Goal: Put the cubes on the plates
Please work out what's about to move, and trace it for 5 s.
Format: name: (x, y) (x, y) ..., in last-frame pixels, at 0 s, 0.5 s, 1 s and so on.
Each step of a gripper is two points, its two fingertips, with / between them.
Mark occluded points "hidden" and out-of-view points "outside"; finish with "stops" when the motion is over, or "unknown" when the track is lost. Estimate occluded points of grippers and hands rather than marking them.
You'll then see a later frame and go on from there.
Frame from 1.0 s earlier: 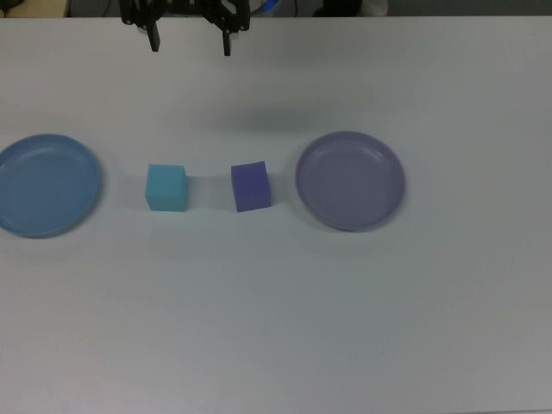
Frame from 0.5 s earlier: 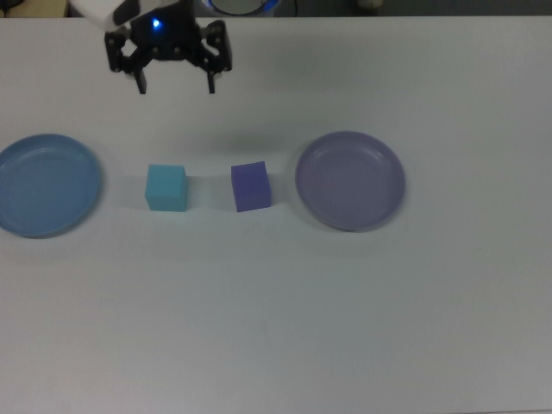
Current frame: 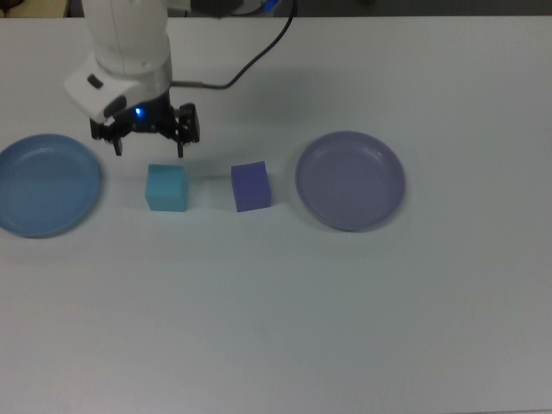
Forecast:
teal cube: (166, 187) (166, 187) (168, 187) (167, 188) (169, 187) (166, 187) (146, 188) (34, 160) (38, 175) stops
gripper: (123, 149)/(180, 151) (122, 180)/(175, 182) (127, 181)/(179, 182) (127, 177)/(179, 179) (130, 175)/(182, 177) (143, 177)/(186, 178) (131, 178)/(163, 180) (26, 145)/(57, 153) (6, 150)/(53, 161) (93, 146)/(149, 148) (202, 161)/(254, 152)

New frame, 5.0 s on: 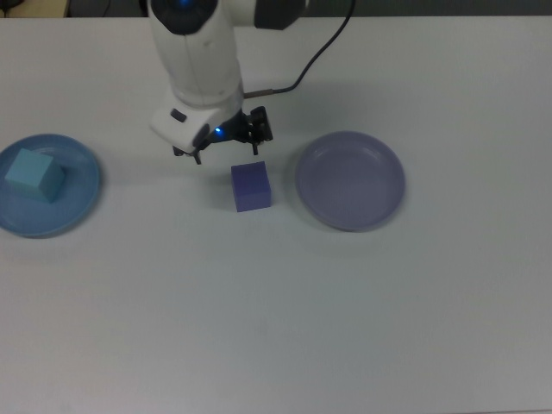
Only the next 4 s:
purple cube: (251, 186) (251, 186) (252, 184) (268, 169) (330, 157) (339, 174) (333, 182) stops
gripper: (202, 161)/(254, 152) (223, 183)/(272, 175) (231, 188)/(272, 181) (246, 166)/(278, 161) (324, 149)/(355, 144) (326, 167)/(356, 164) (306, 152)/(360, 150) (187, 73)/(249, 78) (152, 46)/(216, 52)

